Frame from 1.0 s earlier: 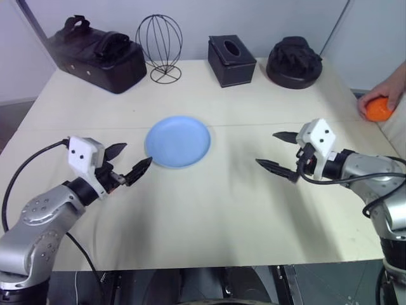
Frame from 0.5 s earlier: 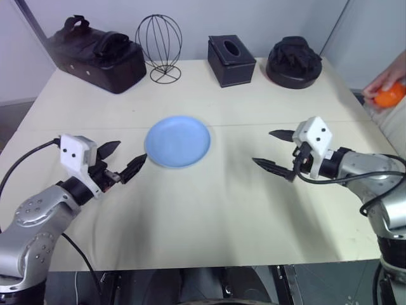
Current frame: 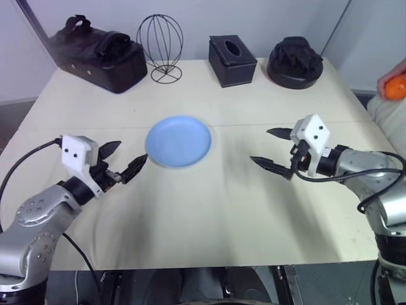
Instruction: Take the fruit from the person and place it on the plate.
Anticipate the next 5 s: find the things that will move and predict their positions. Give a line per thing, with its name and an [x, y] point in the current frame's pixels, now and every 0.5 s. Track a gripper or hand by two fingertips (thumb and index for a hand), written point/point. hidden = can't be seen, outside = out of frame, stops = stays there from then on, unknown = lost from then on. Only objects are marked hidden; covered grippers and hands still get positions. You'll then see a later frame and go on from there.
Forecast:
orange fruit: [397, 87] [396, 83] [174, 41] [116, 47] [116, 56] [112, 61] [109, 62] [108, 65] [107, 62] [109, 58] [128, 97]
left gripper: [122, 141]/[148, 154] [122, 140]/[148, 152] [122, 141]/[148, 154] [103, 119]/[137, 138] [73, 83]/[117, 112] [57, 70]/[103, 94] [71, 67]/[115, 91] [80, 56]/[124, 81] [79, 49]/[126, 72] [88, 52]/[125, 71] [112, 93]/[141, 105]
right gripper: [266, 131]/[249, 156] [266, 133]/[250, 158] [266, 134]/[250, 159] [263, 133]/[247, 158] [258, 132]/[242, 157] [249, 124]/[233, 148] [230, 105]/[214, 125] [228, 112]/[211, 133] [231, 112]/[213, 133] stops
human hand: [402, 76]/[381, 95] [402, 67]/[376, 88] [182, 37]/[155, 33] [121, 45]/[93, 35] [121, 54]/[93, 43] [117, 59]/[88, 47] [114, 62]/[84, 48] [113, 64]/[83, 51] [112, 61]/[82, 46] [113, 58]/[83, 42] [244, 85]/[232, 76]

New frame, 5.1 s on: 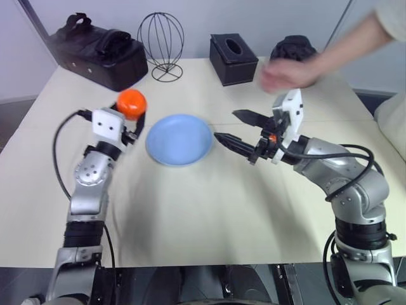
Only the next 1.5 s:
orange fruit: [131, 104] [175, 119] [177, 130] [192, 127]
left gripper: [117, 102]/[145, 111] [163, 118]/[186, 123] [166, 127]/[188, 134] [174, 122]/[196, 132]
right gripper: [232, 112]/[214, 133] [240, 133]/[223, 156] stops
human hand: [270, 91]/[262, 83] [380, 127]/[355, 119] [376, 131]/[353, 118] [376, 132]/[352, 118]

